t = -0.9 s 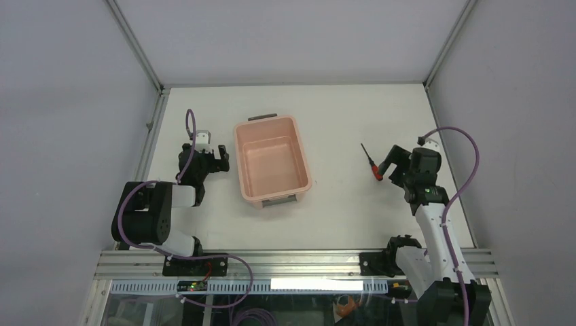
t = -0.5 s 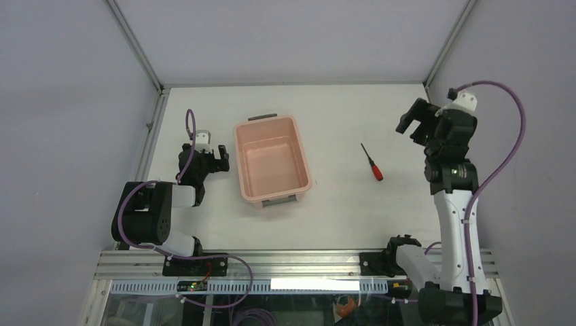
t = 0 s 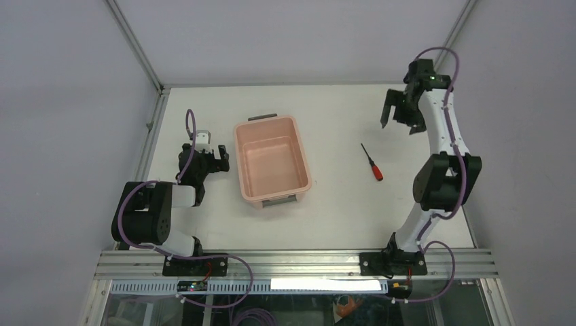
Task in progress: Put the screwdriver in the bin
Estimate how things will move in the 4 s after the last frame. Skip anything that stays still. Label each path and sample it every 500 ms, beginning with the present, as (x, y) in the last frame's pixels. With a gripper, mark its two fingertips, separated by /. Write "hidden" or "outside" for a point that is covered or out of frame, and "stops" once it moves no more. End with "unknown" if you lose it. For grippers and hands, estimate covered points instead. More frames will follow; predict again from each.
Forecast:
red-handled screwdriver: (373, 163) (373, 163) (376, 155) (376, 116) (291, 133) (273, 167) (273, 173) stops
robot's right gripper: (384, 126)/(410, 132) (368, 170)/(390, 170) (378, 168)/(381, 168) (382, 124)/(385, 124) (285, 135)/(289, 135) (273, 178)/(276, 176) (273, 178)/(280, 174) (270, 134)/(295, 122) (338, 147)/(365, 144)

